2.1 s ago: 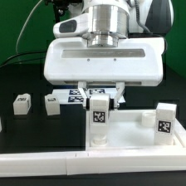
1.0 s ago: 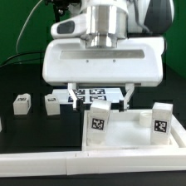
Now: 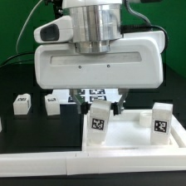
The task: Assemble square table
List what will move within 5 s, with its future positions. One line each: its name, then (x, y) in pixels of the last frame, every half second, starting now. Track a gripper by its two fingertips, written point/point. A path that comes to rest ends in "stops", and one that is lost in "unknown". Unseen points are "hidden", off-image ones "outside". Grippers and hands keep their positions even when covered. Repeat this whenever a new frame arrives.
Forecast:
white table leg: (99, 122) (100, 122) (101, 122) (103, 122) (103, 121) (103, 122) (101, 122) stops
white square tabletop: (129, 131) (131, 130) (133, 131) stops
white table leg: (162, 124) (166, 122) (167, 123) (169, 124) (169, 124) (169, 124) (168, 124) stops
gripper: (85, 113)/(116, 114) (93, 113)/(106, 116) (102, 111)/(106, 116) (100, 110)/(113, 118) (88, 113)/(122, 116) (90, 114)/(117, 115) (98, 113)/(110, 117) (102, 112)/(105, 117) (93, 111)/(118, 117) (84, 114)/(122, 114) (94, 115)/(111, 116)

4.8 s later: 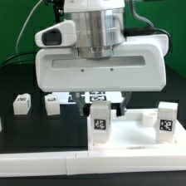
white table leg: (101, 122) (102, 123) (101, 124) (104, 124) stops
gripper: (87, 115)/(119, 115) (95, 114)/(109, 117) (97, 113)/(99, 119) (97, 112)/(114, 120) (86, 115)/(119, 117) (86, 118)/(122, 116) (96, 115)/(109, 118) (103, 115)/(106, 121) (98, 115)/(118, 120) (87, 118)/(125, 118) (94, 119)/(117, 119)

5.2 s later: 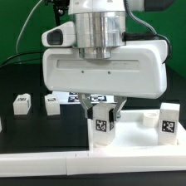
gripper: (95, 119)/(111, 120) (100, 115)/(104, 120) (94, 114)/(107, 123) (86, 115)/(118, 119) (86, 118)/(115, 118) (91, 117)/(105, 120) (100, 115)/(100, 121) (97, 117)/(113, 125) (90, 118)/(123, 122) (86, 119)/(125, 120) (97, 117)/(110, 121)

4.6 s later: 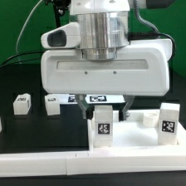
white square tabletop: (135, 132) (135, 131) (135, 130) (135, 131) (134, 131) (134, 131) (134, 131) (134, 131) (134, 131) (134, 131) (130, 130)
white table leg: (169, 124) (169, 124) (169, 124) (168, 124) (167, 124) (167, 124) (167, 124) (167, 124) (167, 124) (167, 124) (165, 121)
gripper: (90, 119)/(121, 120) (97, 116)/(109, 121) (102, 114)/(102, 121) (104, 114)/(101, 123) (115, 85)/(113, 96) (115, 87)/(113, 99) (124, 88)/(124, 100) (125, 100)/(126, 112) (127, 112)/(128, 124) (126, 117)/(127, 119) (127, 117)/(127, 118)

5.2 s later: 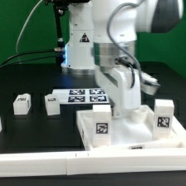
white table leg: (102, 126) (113, 124) (135, 122) (142, 115) (141, 106) (134, 97) (129, 85) (125, 84) (129, 86) (143, 93) (149, 98)
white square tabletop: (127, 130) (113, 127) (110, 127) (111, 125) (105, 124) (99, 121) (97, 117) (101, 117) (107, 120) (124, 126) (130, 130)
white table leg: (163, 119) (153, 107) (147, 100) (137, 96) (110, 91) (92, 90) hidden hidden hidden (95, 99) (96, 101)
gripper: (113, 114)/(114, 115) (90, 115)/(92, 116) (78, 121)/(81, 121) (72, 126)/(74, 125) (66, 130)/(68, 129) (69, 136)/(71, 134) (89, 134)/(90, 132) (101, 133)/(101, 131) (99, 136)/(99, 134) (122, 144)/(122, 143) (131, 148)/(131, 146)

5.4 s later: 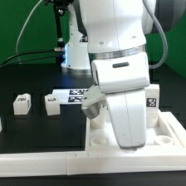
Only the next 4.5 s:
gripper: (130, 148)/(130, 146) (124, 133)/(126, 118) (114, 135)/(128, 118) (51, 97)/(83, 86) (38, 94)/(72, 87) (39, 94)/(71, 91) (37, 92)/(65, 89) (41, 94)/(67, 91) (43, 97)/(70, 94) (41, 98)/(66, 96)

